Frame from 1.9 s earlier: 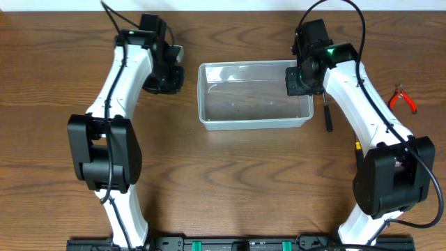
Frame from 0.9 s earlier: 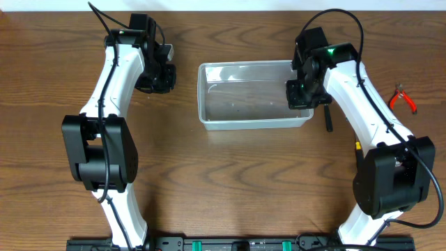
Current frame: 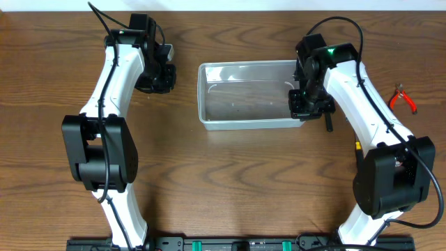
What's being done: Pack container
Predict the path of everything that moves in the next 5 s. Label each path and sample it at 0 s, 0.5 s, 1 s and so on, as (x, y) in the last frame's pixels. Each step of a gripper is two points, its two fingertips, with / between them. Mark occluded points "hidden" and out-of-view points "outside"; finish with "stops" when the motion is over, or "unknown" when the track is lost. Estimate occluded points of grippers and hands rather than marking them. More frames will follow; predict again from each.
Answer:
robot's left gripper: (167, 90)/(168, 90) (167, 90)/(168, 90) (167, 90)/(168, 90) (167, 90)/(168, 90) (167, 90)/(168, 90) (164, 88)/(168, 88) (144, 84)/(175, 86) (119, 85)/(152, 87) (113, 88)/(146, 88) stops
robot's right gripper: (301, 119)/(301, 119) (295, 118)/(295, 118) (293, 106)/(293, 106) (297, 120)/(297, 120) (295, 117)/(295, 117) (292, 100)/(292, 100) (277, 67)/(313, 66) (311, 71)/(350, 75) (334, 75)/(365, 79) (360, 92)/(360, 92) (339, 81)/(339, 81)

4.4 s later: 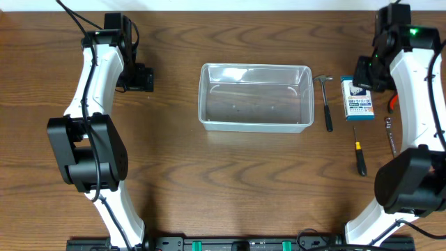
robot's left gripper: (112, 88)/(145, 88) (112, 88)/(145, 88) (112, 88)/(145, 88) (112, 88)/(145, 88) (112, 88)/(145, 88) (112, 88)/(145, 88) (112, 88)/(145, 88) (112, 88)/(145, 88) (112, 88)/(145, 88) (112, 85)/(145, 86) (106, 76)/(139, 75)
robot's right gripper: (367, 88)/(367, 88) (341, 84)/(341, 84) (324, 82)/(324, 82) (317, 76)/(317, 76) (314, 76)/(314, 76) (313, 75)/(313, 75) (312, 74)/(312, 74) (311, 74)/(311, 74) (311, 74)/(311, 74) (341, 53)/(341, 53) (371, 64)/(371, 64)

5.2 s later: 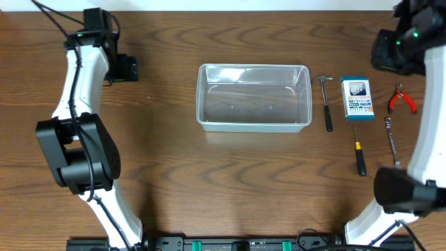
robot's right gripper: (378, 61)/(387, 64) (379, 82)/(429, 94) (378, 106)/(423, 118) (370, 92)/(412, 97) (354, 113)/(390, 108) (344, 131)/(377, 127) (343, 141)/(378, 142) (341, 137)/(375, 137) (339, 130)/(372, 130) (328, 112)/(358, 115) (328, 109)/(357, 114)

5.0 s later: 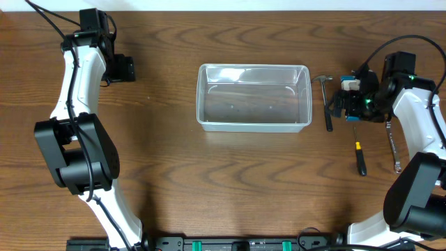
robot's right gripper: (328, 109)/(357, 114) (346, 132)/(381, 138) (349, 141)/(385, 145) (347, 143)/(381, 142) (349, 152)/(383, 152) (348, 150)/(382, 150) (351, 148)/(386, 148) (348, 152)/(381, 152) stops

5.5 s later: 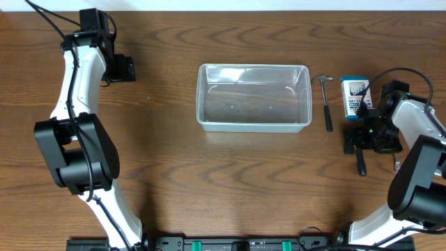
robot's right gripper: (346, 152)/(379, 151) (346, 151)/(378, 151) (345, 150)/(377, 150) (344, 151)/(376, 151) (343, 153)/(375, 153) (342, 153)/(374, 153) (345, 152)/(373, 152) (349, 153)/(367, 153) (353, 154)/(363, 154) stops

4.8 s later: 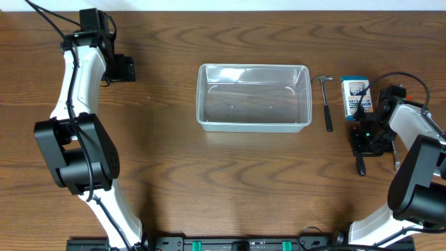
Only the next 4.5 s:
black and yellow screwdriver: (358, 153) (363, 135) (356, 73) (294, 33) (264, 48) (255, 75) (259, 95) (259, 105) (259, 108) (259, 109)
robot's right gripper: (356, 154)/(360, 154) (361, 140)/(365, 140) (357, 75)/(362, 76) (283, 28)/(287, 26) (255, 52)/(258, 49) (255, 81)/(258, 78) (259, 102)/(261, 99) (259, 108)/(261, 105) (254, 116)/(265, 100) (249, 104)/(267, 83)

